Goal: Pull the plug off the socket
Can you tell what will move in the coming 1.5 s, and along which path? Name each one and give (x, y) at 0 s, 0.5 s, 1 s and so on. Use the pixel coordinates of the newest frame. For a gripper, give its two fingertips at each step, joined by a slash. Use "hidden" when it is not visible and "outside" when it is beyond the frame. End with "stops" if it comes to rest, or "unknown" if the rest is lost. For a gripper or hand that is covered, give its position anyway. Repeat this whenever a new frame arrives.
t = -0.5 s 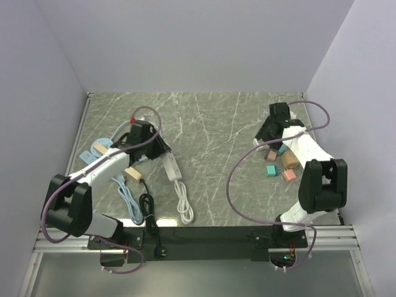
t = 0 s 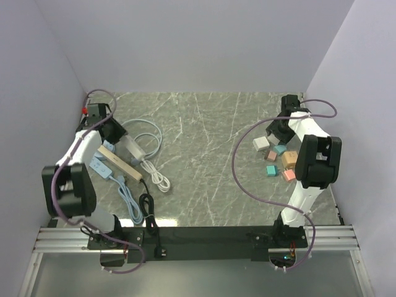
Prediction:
robot's left gripper: (123, 138)/(127, 133) (113, 142)/(123, 132) (108, 135)/(122, 120) (131, 124)/(145, 114)
robot's right gripper: (270, 136)/(279, 143) (267, 137)/(278, 145) (271, 114)/(286, 126) (260, 138)/(276, 143)

